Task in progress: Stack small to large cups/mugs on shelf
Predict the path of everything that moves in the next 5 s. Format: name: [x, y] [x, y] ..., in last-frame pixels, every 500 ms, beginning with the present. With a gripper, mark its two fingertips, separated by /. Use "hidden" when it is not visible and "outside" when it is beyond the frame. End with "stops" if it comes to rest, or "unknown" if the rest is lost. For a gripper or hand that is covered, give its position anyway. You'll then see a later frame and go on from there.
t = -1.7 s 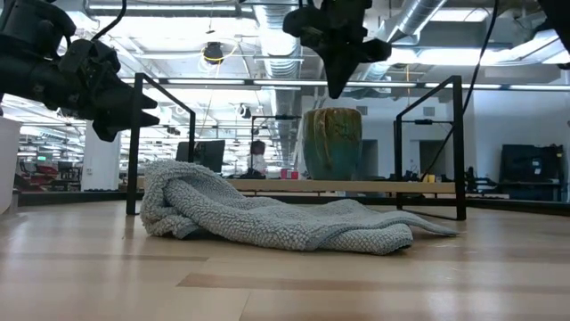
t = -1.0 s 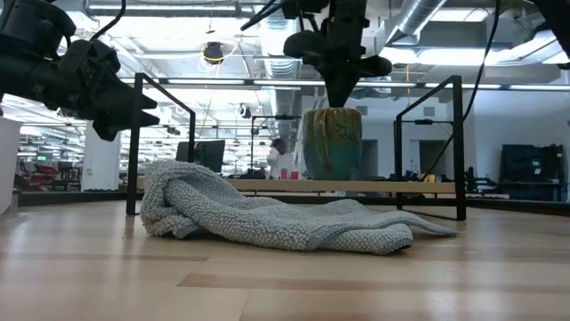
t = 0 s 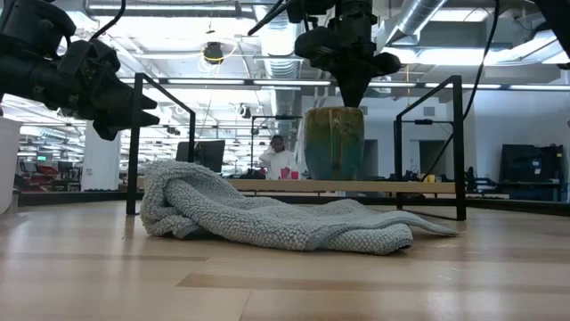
green and brown glazed mug: [334, 144] [344, 143] [350, 142] [354, 142] stops
robot's right gripper: [350, 114]/[350, 114] [361, 113]/[361, 113] [369, 111]/[369, 111] [374, 111]/[374, 111] [358, 102]/[362, 102] [330, 27]/[333, 29] outside outside outside [504, 16]/[503, 22] [554, 29]/[553, 36]

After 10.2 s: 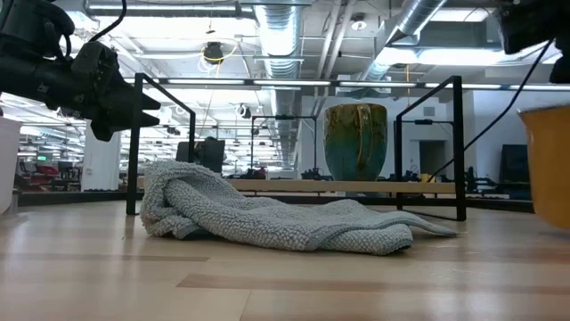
orange mug: [565, 166] [533, 105] [430, 25] [358, 14] [312, 15] [296, 48] [283, 85] [276, 109] [280, 126] [283, 144] [282, 147]
robot's right gripper: outside [531, 88]/[530, 90] [435, 15]/[435, 18] [371, 1]/[371, 4] [323, 9]/[324, 11] [301, 38]/[301, 39] [286, 75]/[286, 76] [279, 98]/[279, 99] [281, 126]/[281, 127] stops

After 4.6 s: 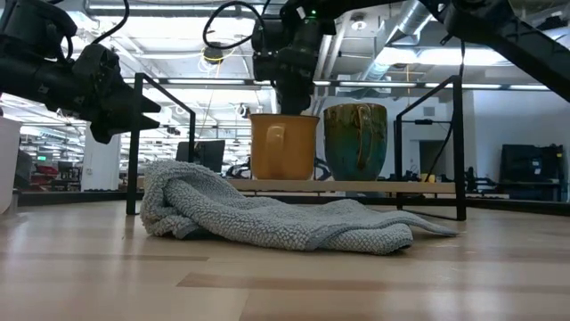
robot's right gripper: [283, 130]/[283, 131] [282, 129]/[281, 131] [276, 128]/[276, 130] [276, 128]/[276, 130] [276, 127]/[276, 131] [276, 125]/[275, 130] [279, 128]/[279, 131] [278, 44]/[280, 50] outside outside outside

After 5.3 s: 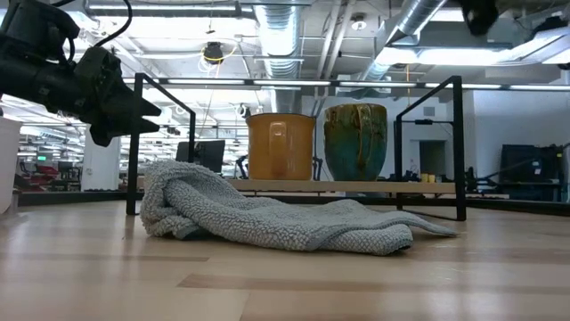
robot's left gripper: [159, 128]/[161, 115] [159, 128]/[161, 115] [159, 128]/[161, 113] [159, 73]/[160, 61] [129, 18]/outside outside [71, 41]/[53, 3] [36, 47]/[24, 25] [34, 62]/[30, 44] [30, 68]/[8, 22] outside
robot's right gripper: outside outside/[446, 14] [451, 41]/[444, 56] [448, 48]/[442, 62] [448, 48]/[442, 62] [447, 49]/[442, 63] [445, 53]/[442, 66] [442, 65]/[441, 77] [441, 70]/[442, 81] stops

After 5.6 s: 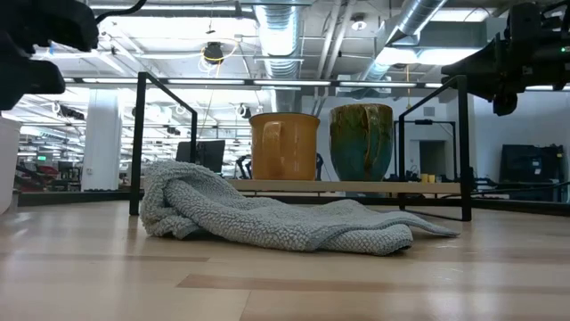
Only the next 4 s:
white mug: [3, 166] [3, 166] [3, 166] [3, 166] [3, 165] [6, 161] [20, 115] [81, 65] [153, 18]
robot's left gripper: [6, 109]/outside outside [0, 120]/outside [4, 144]/outside [5, 155]/outside [6, 153]/[5, 152] [23, 134]/[23, 134] [105, 15]/[105, 15] [155, 28]/[155, 28]

